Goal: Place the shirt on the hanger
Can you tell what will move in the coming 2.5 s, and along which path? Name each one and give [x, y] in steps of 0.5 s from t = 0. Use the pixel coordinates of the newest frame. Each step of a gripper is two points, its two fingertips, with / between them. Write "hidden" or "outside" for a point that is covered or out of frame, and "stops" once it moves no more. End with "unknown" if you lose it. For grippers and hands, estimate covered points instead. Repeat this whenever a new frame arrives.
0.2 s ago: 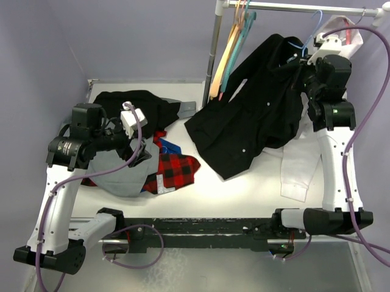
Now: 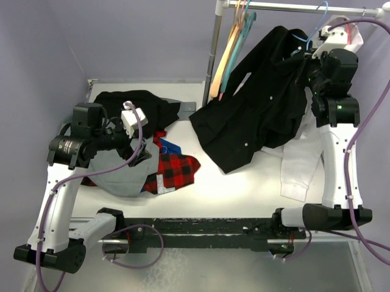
black button-up shirt: [257, 101] [263, 98] [268, 97] [270, 98] [273, 98] [274, 99]
robot's left gripper: [139, 134]/[152, 154] [141, 136]/[153, 156] [144, 139]/[155, 159] [147, 141]/[156, 162] [148, 145]/[156, 166] [135, 140]/[151, 156]
robot's right gripper: [302, 66]/[302, 66] [305, 59]/[305, 59] [305, 59]/[306, 60] [304, 56]/[333, 61] [299, 105]/[325, 113] [277, 139]/[300, 143]

